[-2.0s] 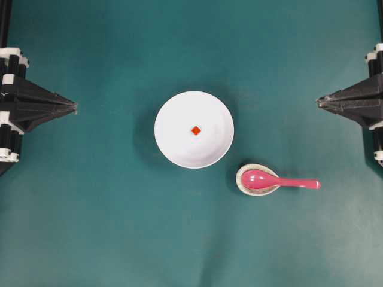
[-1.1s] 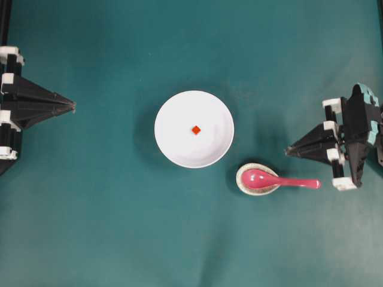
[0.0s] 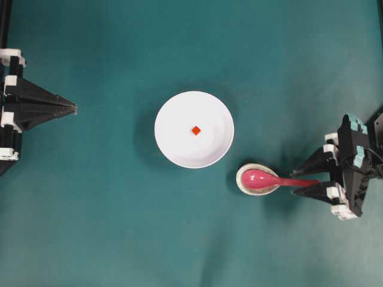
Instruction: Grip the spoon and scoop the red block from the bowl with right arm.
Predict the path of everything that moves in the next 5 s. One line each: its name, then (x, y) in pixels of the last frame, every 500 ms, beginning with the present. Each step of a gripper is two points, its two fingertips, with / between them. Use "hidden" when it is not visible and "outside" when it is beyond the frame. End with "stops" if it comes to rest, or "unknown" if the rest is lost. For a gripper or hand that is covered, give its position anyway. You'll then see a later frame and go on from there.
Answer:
pink spoon: (276, 181) (276, 181) (276, 181) (276, 180) (275, 179) (274, 178) (276, 178) (264, 148) (240, 128) (211, 130) (205, 126)
robot's right gripper: (296, 200)/(295, 169) (298, 200)/(298, 169) (300, 197)/(300, 165) (301, 193)/(301, 166) (301, 189)/(301, 168) (301, 190)/(300, 169) (305, 193)/(302, 169) (297, 161)/(297, 137) (276, 132)/(275, 107) (241, 134)/(238, 110) (238, 129)/(238, 107)

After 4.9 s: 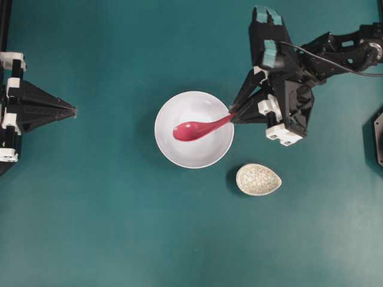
pink spoon: (202, 127) (217, 121) (216, 125) (215, 128) (211, 129) (199, 126) (189, 122) (191, 123) (195, 125) (194, 126) (200, 127)
small red block: hidden (196, 130) (196, 130) (195, 130) (191, 129) (177, 126) (171, 123) (173, 123) (176, 125) (175, 126) (182, 126)
robot's right gripper: (233, 128)/(232, 105) (241, 125)/(245, 105) (234, 135)/(238, 114) (232, 133)/(235, 113) (226, 132)/(230, 111) (215, 129)/(218, 108) (206, 126)/(210, 105) (205, 125)/(209, 105) (209, 129)/(213, 109) (211, 132)/(215, 111) (222, 134)/(226, 113)

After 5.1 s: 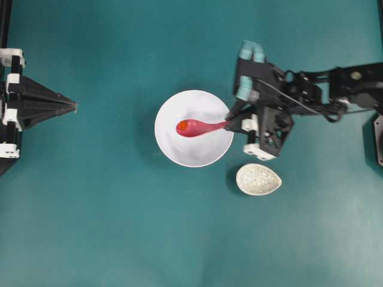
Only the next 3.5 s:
pink spoon: (201, 127) (212, 130) (209, 110) (208, 102) (209, 99) stops
small red block: (183, 126) (191, 129) (190, 108) (189, 99) (189, 97) stops
robot's right gripper: (226, 136)/(229, 114) (240, 141)/(242, 119) (240, 120)/(243, 96) (241, 109)/(243, 83) stops

